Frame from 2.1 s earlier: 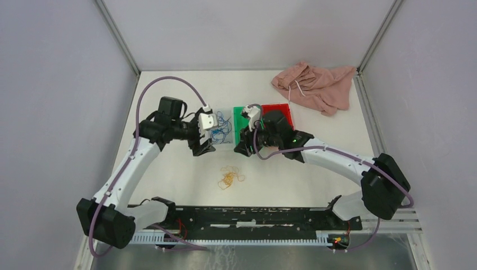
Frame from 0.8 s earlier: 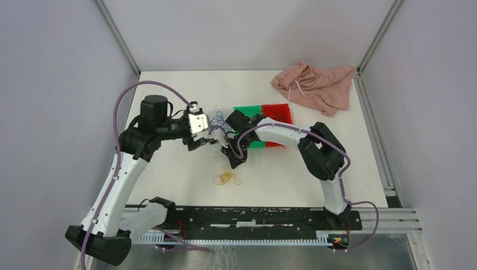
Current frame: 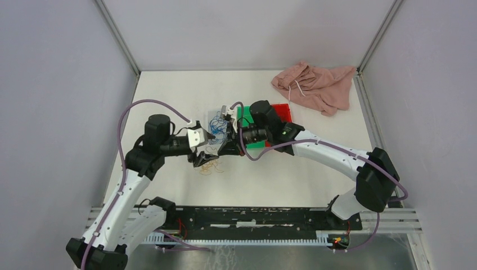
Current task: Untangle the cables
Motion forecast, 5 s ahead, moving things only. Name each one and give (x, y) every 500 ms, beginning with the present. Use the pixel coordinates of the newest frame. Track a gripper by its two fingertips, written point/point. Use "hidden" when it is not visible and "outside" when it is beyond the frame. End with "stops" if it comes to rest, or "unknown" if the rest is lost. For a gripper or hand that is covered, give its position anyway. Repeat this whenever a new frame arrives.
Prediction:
yellow cable: (211, 165) (209, 165) (209, 160) (214, 144) (215, 143) (215, 143) (215, 144) stops
yellow cable: (211, 167) (209, 168) (209, 163) (216, 148) (217, 148) (216, 148) (216, 148) (215, 148) (215, 149) stops
robot's left gripper: (216, 138)/(219, 156) (215, 151)/(216, 157) (213, 150)/(213, 151) (212, 135)/(212, 135) (214, 134)/(214, 134) (215, 136)/(215, 136) (214, 136)/(214, 136) (214, 136)/(214, 136) (212, 130)/(215, 140) (213, 131)/(214, 138) (213, 132)/(214, 135)
robot's right gripper: (218, 153)/(218, 153) (219, 154)/(219, 154) (223, 157)/(223, 157) (227, 163)/(227, 155) (228, 138)/(234, 124) (218, 136)/(222, 125) (234, 127)/(240, 117) (221, 144)/(222, 135) (217, 139)/(217, 139) (218, 145)/(218, 145) (212, 147)/(212, 147)

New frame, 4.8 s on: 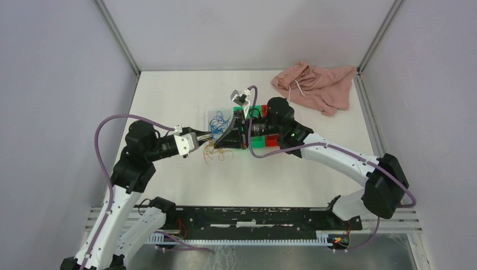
yellow cable: (215, 149) (214, 144) (207, 137) (203, 147) (218, 157) (210, 147) (207, 144) (209, 148) (201, 140) (198, 134) (201, 129)
yellow cable: (217, 153) (217, 151) (214, 150) (207, 165) (226, 175) (216, 161) (211, 159) (212, 162) (201, 169) (196, 173) (197, 174)
robot's left gripper: (213, 133)/(214, 136) (214, 131)/(214, 131) (216, 121)/(216, 121) (214, 106)/(214, 106) (213, 106)/(213, 106) (212, 108)/(212, 108) (213, 109)/(213, 109) (213, 106)/(213, 106) (210, 96)/(210, 96) (207, 90)/(207, 90) (207, 92)/(207, 92)
robot's right gripper: (215, 146)/(215, 146) (209, 146)/(208, 140) (204, 143)/(203, 141) (205, 161)/(204, 158) (216, 161)/(219, 153) (228, 149)/(233, 135) (206, 151)/(207, 136) (196, 149)/(196, 146) (199, 157)/(199, 156) (198, 166)/(200, 161) (222, 160)/(226, 144)

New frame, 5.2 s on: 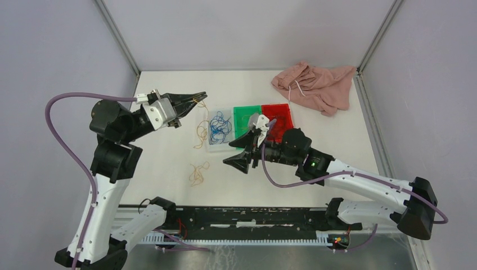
yellow cable: (202, 128) (212, 149) (232, 133) (244, 125) (250, 120) stops
robot's left gripper: (207, 93)/(207, 93) (214, 102)/(214, 102) (230, 103)/(230, 103) (242, 91)/(242, 91) (248, 96)/(249, 97) (244, 107)/(251, 119) (233, 101)/(240, 108) (212, 96)/(221, 103) (211, 98)/(220, 105) (211, 97)/(219, 105) (207, 95)/(215, 103)
robot's right gripper: (223, 160)/(228, 144) (212, 146)/(218, 133) (267, 115)/(280, 113) (281, 116)/(295, 116) (283, 118)/(296, 118) (286, 116)/(298, 117) (272, 110)/(285, 109) (243, 93)/(256, 92) (246, 101)/(256, 99) (251, 101)/(253, 101) (249, 96)/(249, 96)

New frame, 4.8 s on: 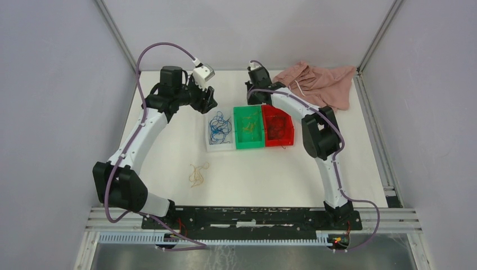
yellow cable: (198, 175) (198, 175) (198, 175) (198, 175) (198, 175) hidden (195, 172) (206, 155) (236, 134) (247, 127) (247, 128)
robot's left gripper: (208, 96)/(217, 104) (206, 95)/(214, 103) (205, 94)/(214, 102) (201, 94)/(210, 102) (185, 91)/(200, 102) (181, 91)/(197, 101) (184, 94)/(199, 103) (180, 91)/(196, 100) (176, 89)/(193, 96) (174, 88)/(192, 96) (171, 94)/(190, 100)
robot's right gripper: (250, 101)/(250, 101) (250, 92)/(250, 92) (249, 112)/(249, 112) (240, 115)/(247, 113) (215, 136)/(228, 120) (197, 183)/(203, 164) (199, 173)/(200, 171) (209, 147)/(209, 147) (246, 119)/(246, 119) (244, 125)/(254, 120) (249, 110)/(269, 103)

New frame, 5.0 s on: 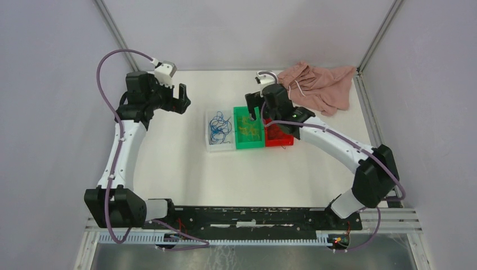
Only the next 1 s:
robot's left gripper: (171, 95)/(190, 101) (180, 128)/(197, 133) (179, 129)/(197, 134)
robot's right gripper: (252, 109)/(272, 102) (314, 125)/(336, 130) (340, 133)/(359, 145)

